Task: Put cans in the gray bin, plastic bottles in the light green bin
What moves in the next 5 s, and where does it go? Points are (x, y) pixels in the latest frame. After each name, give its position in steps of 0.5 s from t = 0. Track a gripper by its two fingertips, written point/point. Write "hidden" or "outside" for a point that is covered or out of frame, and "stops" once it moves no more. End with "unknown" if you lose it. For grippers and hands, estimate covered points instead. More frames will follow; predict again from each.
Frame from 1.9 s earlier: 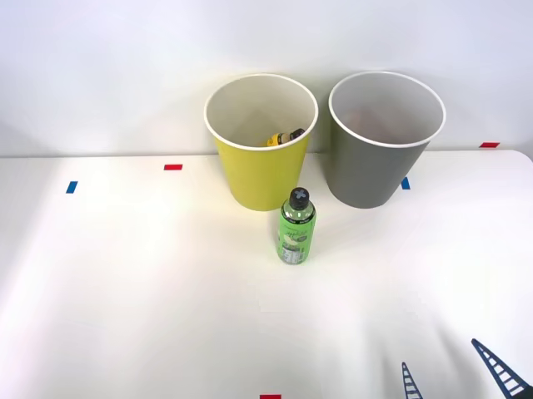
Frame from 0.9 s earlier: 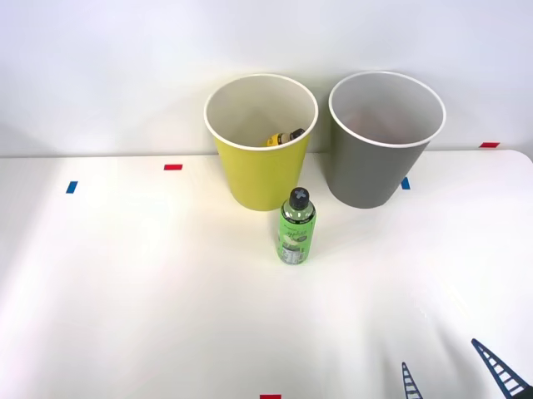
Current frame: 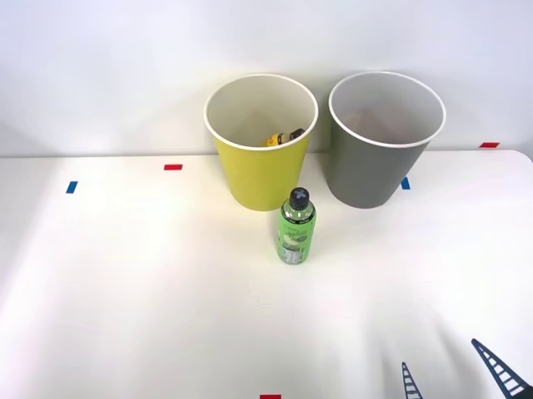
robot's right gripper: (407, 366)/(473, 345) (407, 366)/(473, 345) (407, 366)/(473, 345) (406, 370)/(470, 349) (387, 352)/(450, 331) (355, 314)/(417, 294) (337, 292)/(397, 273) (306, 267)/(363, 249) (284, 243)/(339, 226) (270, 220)/(323, 212) (267, 212)/(319, 206)

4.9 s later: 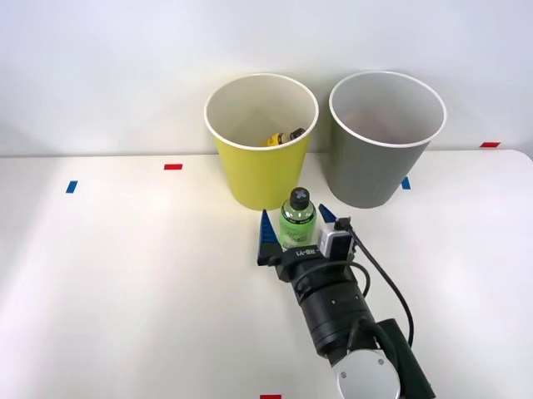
green-labeled plastic bottle: (296, 229) (296, 230) (303, 232) (308, 228) (306, 202) (288, 137) (269, 73) (254, 42) (248, 32) (250, 47) (249, 84)
robot's right gripper: (267, 212)/(319, 207) (269, 209)/(320, 202) (292, 209)/(306, 207) (296, 212)/(307, 210) (298, 182)/(309, 180) (274, 111)/(287, 108) (255, 38)/(268, 36) (241, 20)/(253, 19) (237, 7)/(248, 7) (218, 9)/(268, 7) (209, 10)/(268, 7)

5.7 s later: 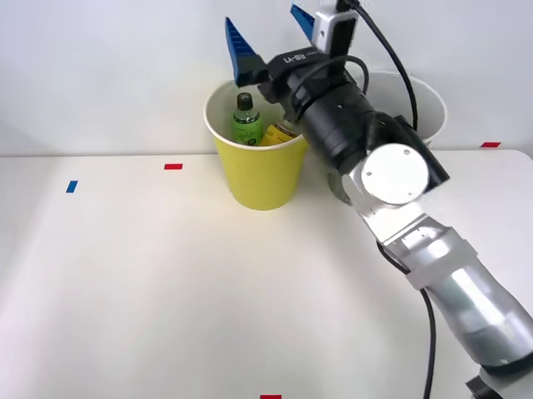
robot's right gripper: (228, 19)/(289, 7) (302, 82)/(361, 70) (371, 150)/(429, 144) (400, 197)/(460, 194) (414, 220)/(478, 216) (417, 237)/(486, 230) (420, 249)/(488, 237) (414, 282)/(482, 275) (409, 307)/(477, 306) (391, 327)/(460, 319) (374, 353)/(443, 347)

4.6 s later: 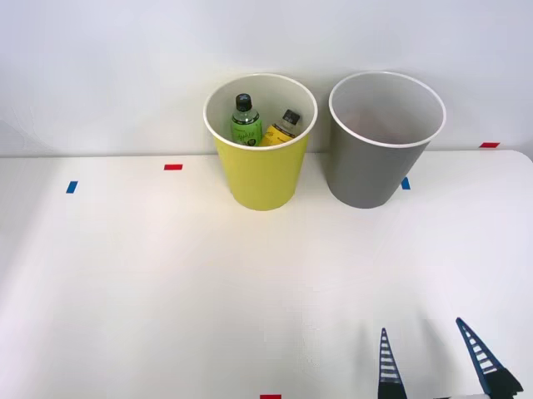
robot's right gripper: (387, 332)/(457, 323) (374, 355)/(442, 351) (381, 362)/(449, 360) stops

